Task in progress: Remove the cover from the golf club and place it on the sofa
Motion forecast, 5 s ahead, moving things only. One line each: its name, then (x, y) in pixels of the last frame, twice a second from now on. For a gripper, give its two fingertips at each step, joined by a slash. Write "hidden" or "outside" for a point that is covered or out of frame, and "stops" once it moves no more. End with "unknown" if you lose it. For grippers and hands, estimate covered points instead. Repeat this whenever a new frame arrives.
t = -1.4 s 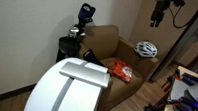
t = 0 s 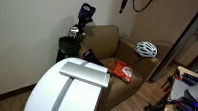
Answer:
black robot gripper: (120, 13)/(121, 12) (116, 11)/(117, 10) (108, 10)/(108, 7) (103, 12)/(99, 5) (100, 15)/(96, 7) (98, 15)/(93, 7) (95, 12)/(91, 3) (94, 13)/(90, 6) (93, 10)/(92, 7) (94, 7)/(93, 5) (96, 4)/(95, 3)

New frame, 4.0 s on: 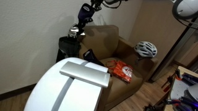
dark blue golf club cover: (85, 15) (86, 14) (87, 12) (91, 10) (98, 7) (108, 7) (113, 17) (110, 30) (104, 45) (104, 55) (106, 62)
black robot gripper: (93, 10)/(92, 7) (94, 7)/(93, 5) (96, 4)/(95, 3) (101, 2)/(100, 1) (110, 0)/(109, 0) (119, 0)/(118, 0) (120, 6)/(120, 5) (115, 17)/(115, 16) (107, 32)/(107, 31) (106, 43)/(105, 42) (107, 53)/(106, 51)

